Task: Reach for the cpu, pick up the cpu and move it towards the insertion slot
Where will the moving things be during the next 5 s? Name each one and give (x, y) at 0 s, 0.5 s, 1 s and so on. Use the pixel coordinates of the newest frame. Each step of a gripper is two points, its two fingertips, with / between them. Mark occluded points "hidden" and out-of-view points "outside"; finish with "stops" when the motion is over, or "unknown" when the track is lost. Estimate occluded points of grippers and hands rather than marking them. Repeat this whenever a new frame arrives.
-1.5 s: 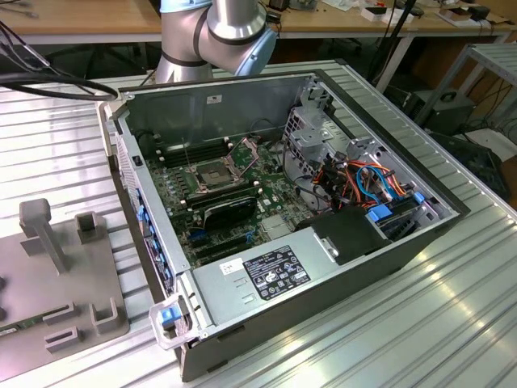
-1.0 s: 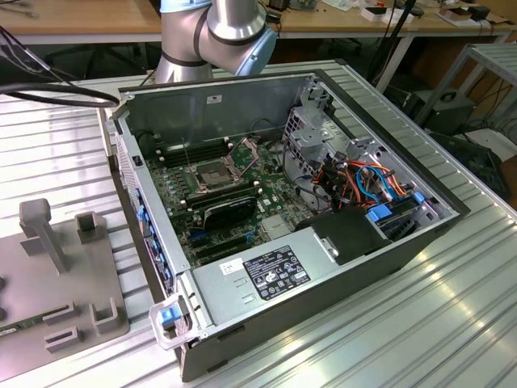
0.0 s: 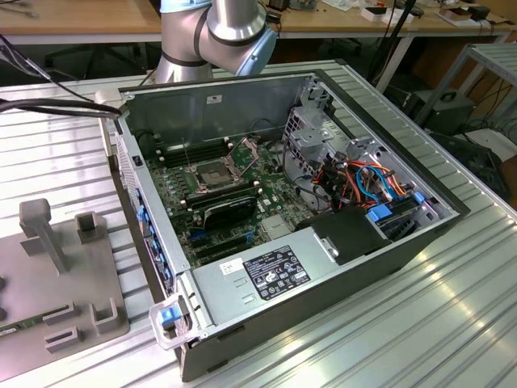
gripper: outside outside outside outside outside outside outside outside outside outside (4, 306)/outside

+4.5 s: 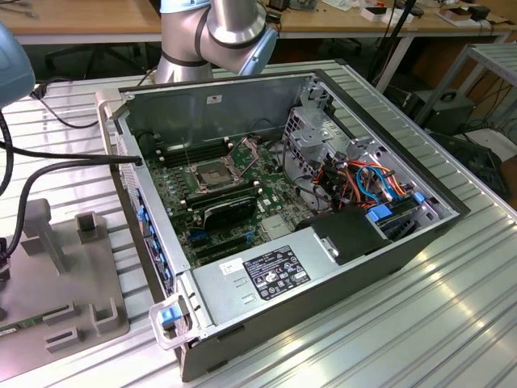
gripper: outside (4, 306)/outside (7, 308)/outside (6, 309)/outside (2, 311)/outside (1, 310)/outside outside outside outside outside outside

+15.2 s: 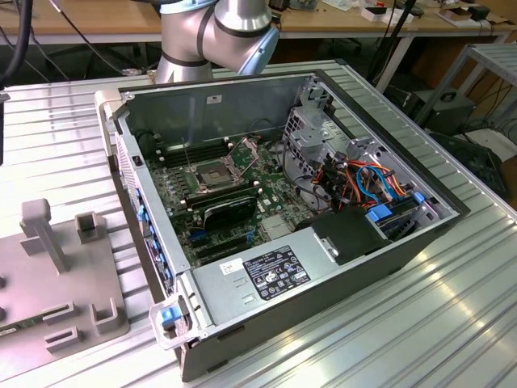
square silver CPU: hidden hidden hidden hidden hidden hidden (3, 186) (9, 184) (16, 183) (22, 181) (27, 179)
gripper: outside outside (1, 205)/outside (6, 204)/outside (12, 203)/outside (18, 201)/outside (35, 198)/outside (47, 195)/outside (53, 193)/(1, 202) (57, 192)/(6, 201) (61, 191)/(11, 200)

